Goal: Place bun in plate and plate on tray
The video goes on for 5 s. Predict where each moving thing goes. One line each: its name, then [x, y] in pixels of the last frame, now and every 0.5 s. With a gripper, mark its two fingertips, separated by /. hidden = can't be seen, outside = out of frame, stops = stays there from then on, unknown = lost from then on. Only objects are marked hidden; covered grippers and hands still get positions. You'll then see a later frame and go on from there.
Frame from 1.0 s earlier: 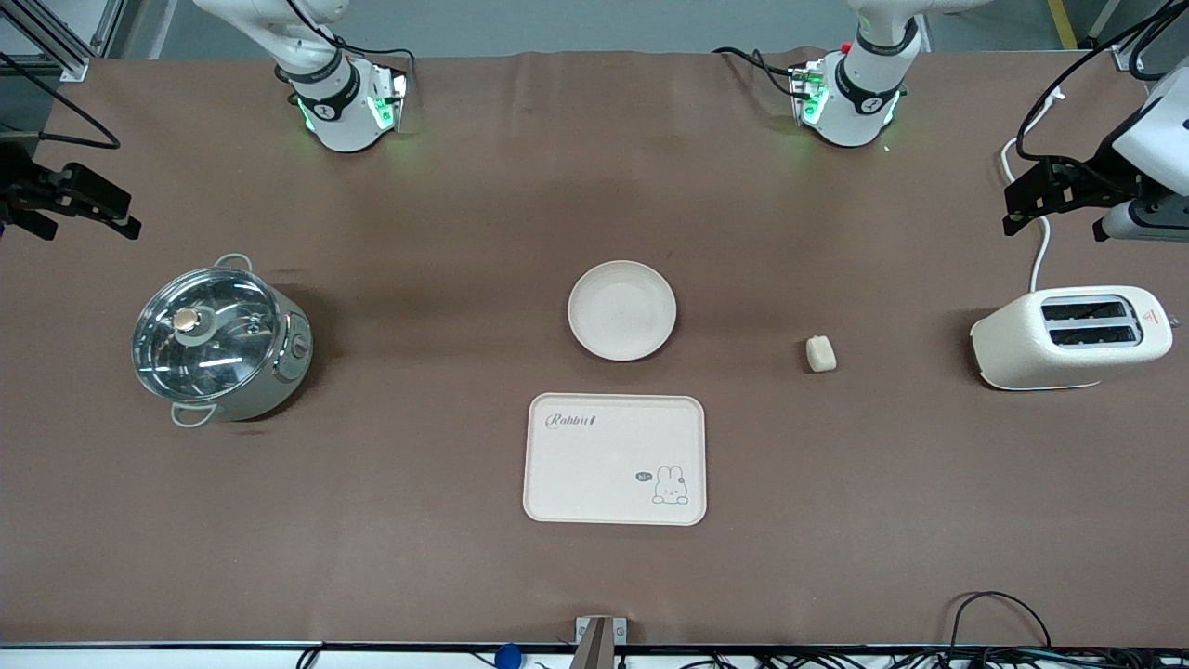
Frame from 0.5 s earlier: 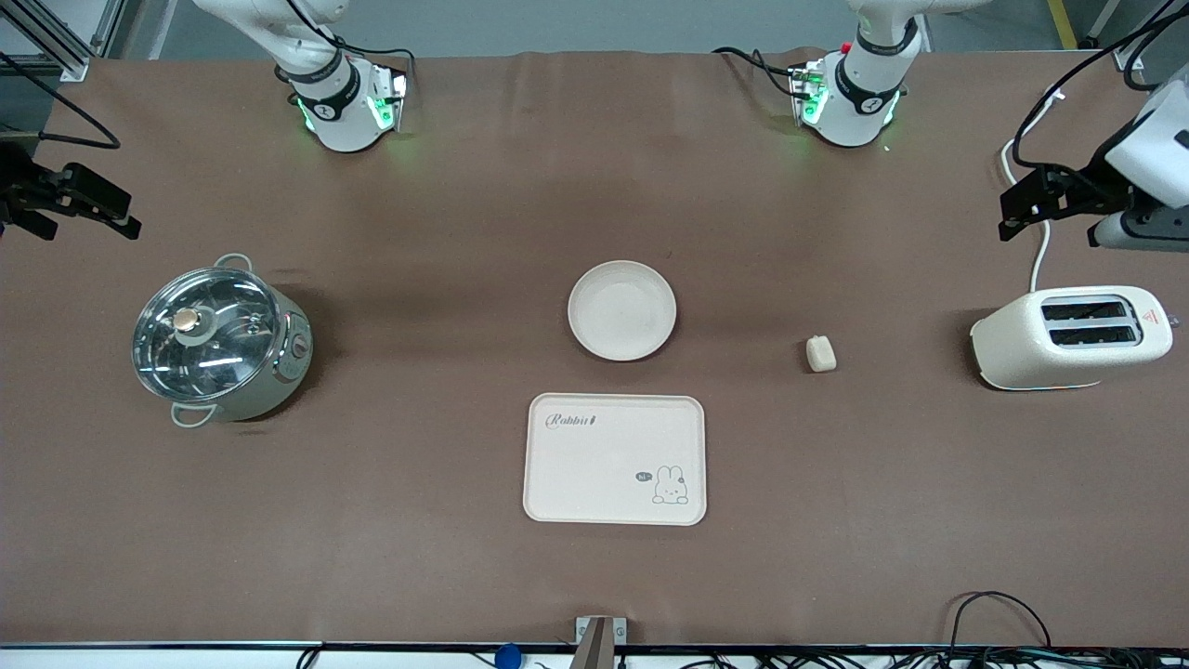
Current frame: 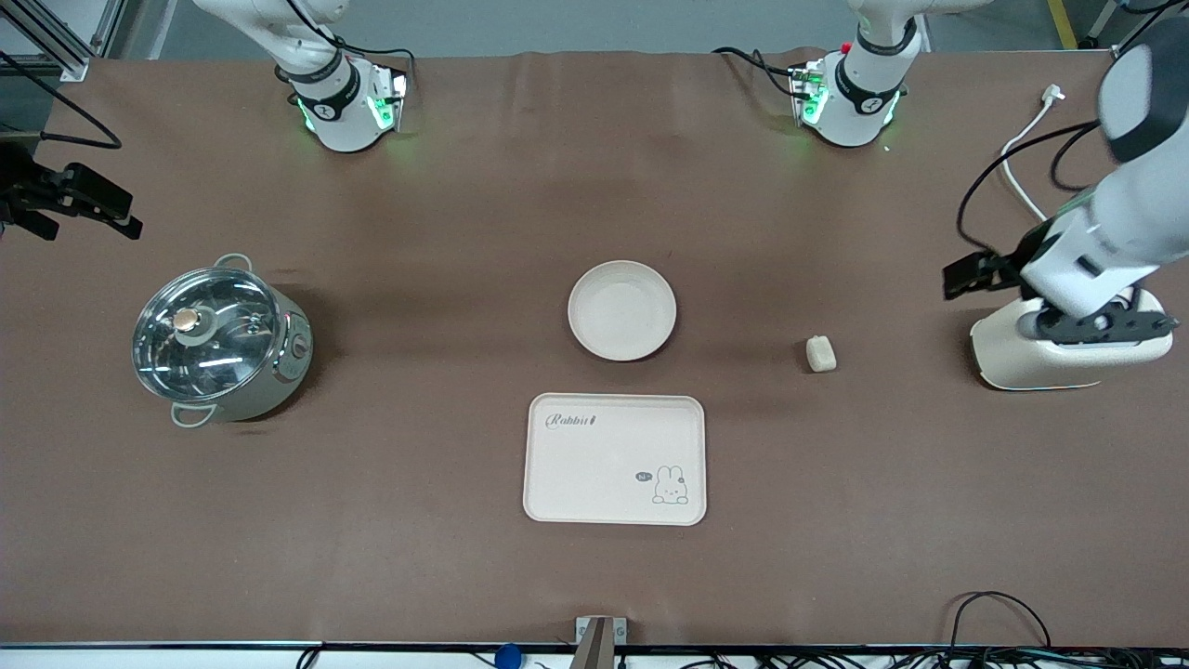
small white bun: [819, 353] [819, 353] [819, 353] [816, 353] [740, 337] [658, 330] hidden [646, 334] [646, 336] [634, 347] [617, 396]
round cream plate: [622, 310] [622, 310] [622, 310] [622, 310] [622, 310] [622, 310] [622, 310] [622, 310] [624, 313] [613, 323] [599, 369]
robot's left gripper: [948, 293]/[1018, 294] [846, 346]/[902, 336] [817, 364]/[862, 354] [808, 366]/[833, 359] [742, 347]/[754, 341] [658, 328]/[671, 320] [630, 338]/[651, 323] [636, 358]/[674, 328] [701, 390]/[742, 355] [744, 420]/[784, 382] [830, 450]/[873, 417]
robot's right gripper: [59, 233]/[136, 232] [125, 265]/[193, 260] [243, 336]/[300, 335] [365, 352]/[414, 360] [463, 340]/[511, 345] [530, 310]/[577, 313] [542, 303]/[583, 306] [557, 307]/[579, 309] [572, 309]/[574, 309] [567, 311]/[569, 311] [550, 336]/[552, 337]

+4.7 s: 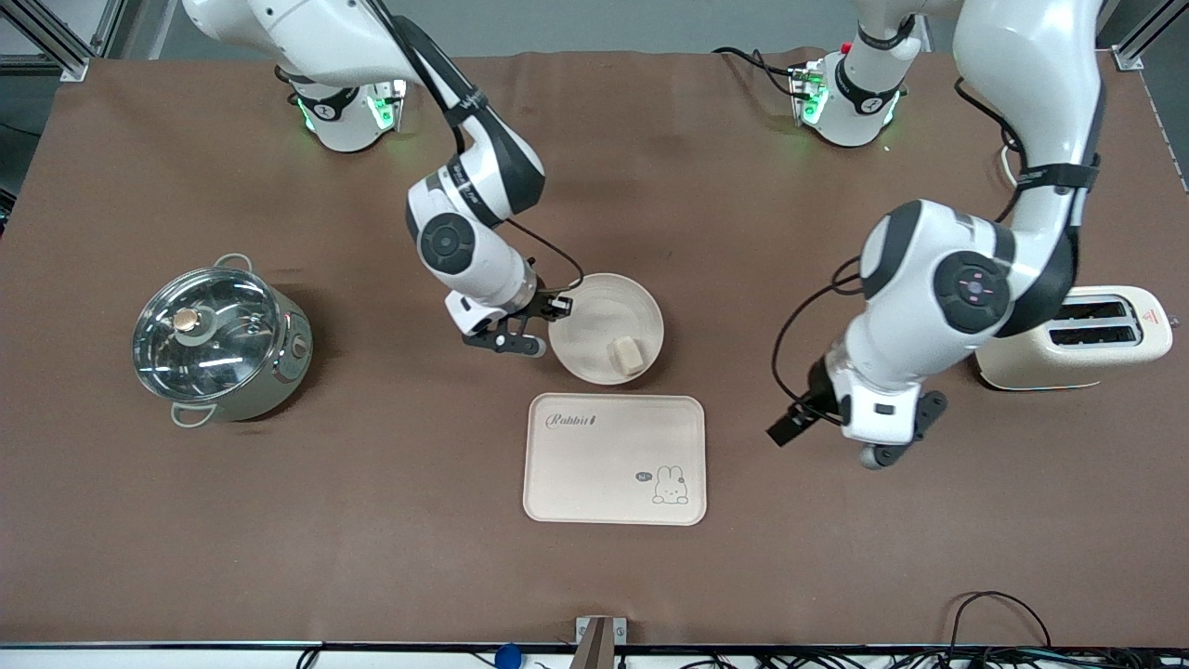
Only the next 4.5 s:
small white bun: [626, 353] [611, 424] [605, 469] [614, 474] [622, 480] stops
round cream plate: [606, 329] [594, 396] [591, 437] [600, 443] [609, 448] stops
robot's left gripper: [777, 435]/[817, 398] [864, 457]/[910, 428] [929, 449]/[989, 432] [1027, 387]/[1105, 372] [1055, 295]/[1140, 287] [1044, 251]/[1129, 244] [1071, 270]/[1159, 264] [1055, 251]/[1141, 247] [1048, 249]/[1131, 247] [1048, 245]/[1132, 244]
robot's right gripper: [550, 316]/[552, 317] [547, 365]/[549, 365] [542, 425]/[544, 425] [555, 432]/[557, 433] [560, 426]/[566, 429] [527, 432]/[563, 450] [436, 424]/[481, 446] [272, 370]/[328, 383] [106, 254]/[175, 256] [38, 219]/[116, 219]

